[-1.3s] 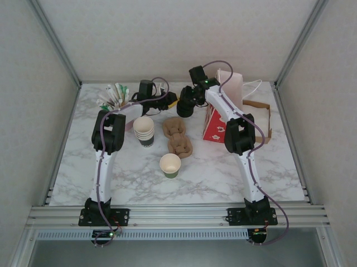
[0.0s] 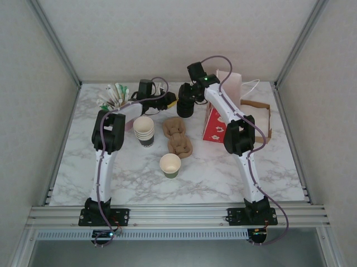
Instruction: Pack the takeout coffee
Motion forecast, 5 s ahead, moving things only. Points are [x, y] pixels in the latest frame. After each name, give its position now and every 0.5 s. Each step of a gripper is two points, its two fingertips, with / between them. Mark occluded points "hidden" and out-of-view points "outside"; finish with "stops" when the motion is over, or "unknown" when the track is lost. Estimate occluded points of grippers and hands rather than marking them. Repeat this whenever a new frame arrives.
black cup lid: [185, 100] [182, 104] [179, 108] [176, 119] [174, 147] [171, 158] [169, 161] stops
robot's left gripper: [176, 102]/[178, 99] [168, 85]/[173, 80] [156, 72]/[165, 64] [134, 89]/[146, 82] [139, 128]/[151, 124] [138, 142]/[149, 138] [139, 145]/[151, 141] stops
robot's right gripper: [183, 95]/[193, 97] [181, 87]/[192, 89] [177, 92]/[188, 93] [175, 120]/[187, 117] [172, 151]/[182, 144] [171, 162]/[180, 153] [167, 166]/[176, 156] stops

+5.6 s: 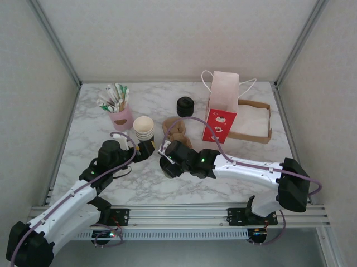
robot's left gripper: [140, 147]/[153, 143] [140, 148]/[153, 144] [140, 148]/[153, 144] [140, 148]/[153, 144] [139, 146]/[152, 142] [140, 147]/[153, 143] [149, 156]/[157, 154] [156, 164]/[159, 163] [157, 166]/[161, 164] stops
robot's right gripper: [166, 166]/[175, 156] [164, 167]/[173, 157] [165, 167]/[173, 157] [165, 166]/[174, 156] [165, 167]/[175, 157] [161, 165]/[174, 152] [168, 159]/[181, 150] [188, 159]/[190, 158] [183, 162]/[186, 162] stops

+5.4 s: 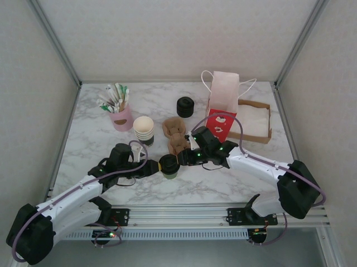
robot's left gripper: [156, 169]/[161, 167] [154, 170]/[160, 167] [151, 163]/[157, 161] [152, 161]/[157, 159] [152, 162]/[157, 160] [151, 165]/[156, 162] [150, 166]/[155, 164] [144, 151]/[154, 147] [134, 134]/[146, 127] [117, 126]/[130, 114] [123, 139]/[137, 129]
robot's right gripper: [178, 161]/[184, 160] [177, 158]/[185, 158] [180, 160]/[189, 160] [180, 167]/[187, 167] [178, 167]/[184, 167] [176, 165]/[183, 165] [175, 164]/[182, 164] [179, 157]/[192, 156] [192, 157]/[210, 154] [191, 154]/[211, 153] [195, 151]/[214, 148]

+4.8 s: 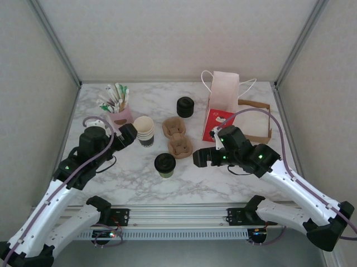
red patterned paper bag: [221, 107] [221, 107] [221, 107] [221, 107] [221, 107] [221, 107] [221, 107] [221, 107] [221, 107] [218, 110] [212, 114]
robot's left gripper: [116, 137]/[132, 127] [126, 133]/[141, 124] [118, 116]/[135, 108] [120, 110]/[138, 102] [130, 117]/[148, 112] [130, 117]/[148, 112] [129, 114]/[146, 108] [129, 113]/[147, 108] stops
robot's right gripper: [195, 157]/[214, 154] [193, 148]/[213, 145] [195, 135]/[216, 133] [193, 137]/[213, 136] [177, 134]/[195, 133] [187, 109]/[202, 108] [212, 93]/[220, 93] [208, 98]/[214, 98] [208, 104]/[211, 104] [206, 109]/[206, 109] [208, 117]/[208, 117]

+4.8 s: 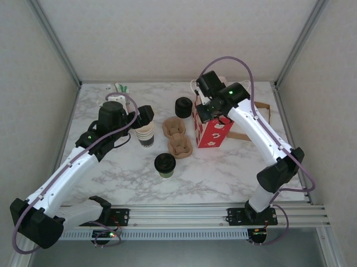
robot's left gripper: [131, 114]/[149, 109] [132, 114]/[150, 109] [133, 113]/[150, 108] [131, 113]/[147, 106] [119, 123]/[135, 115] [115, 134]/[132, 126] [119, 132]/[136, 125] stops
robot's right gripper: [207, 114]/[207, 114] [207, 119]/[208, 119] [204, 121]/[218, 114] [200, 115]/[223, 110] [167, 131]/[189, 121] [153, 135]/[171, 125] [167, 132]/[178, 128] [168, 135]/[179, 131] [171, 137]/[181, 134] stops

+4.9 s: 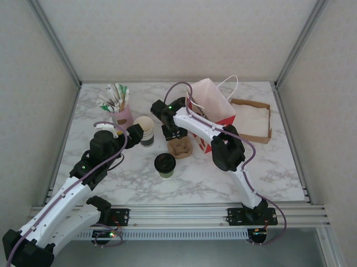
brown pulp cup carrier: [176, 137] [176, 137] [175, 137] [174, 136] [171, 133] [168, 128] [167, 119] [189, 102] [210, 90] [216, 87] [214, 91]
robot's left gripper: [122, 132]/[138, 125] [122, 132]/[138, 125] [125, 138]/[140, 133] [133, 147]/[140, 144] [131, 145]/[140, 140] [121, 132]/[135, 126] [117, 124]/[132, 120] [128, 111]/[143, 108] [153, 98]/[168, 96] [180, 102]/[189, 100] [187, 102]/[191, 101]
robot's right gripper: [173, 137]/[181, 135] [173, 138]/[180, 136] [173, 138]/[179, 136] [172, 137]/[178, 135] [169, 134]/[175, 131] [165, 127]/[172, 123] [162, 119]/[169, 116] [185, 103]/[192, 100] [214, 86]/[221, 85] [212, 88]/[219, 87] [211, 93]/[218, 92]

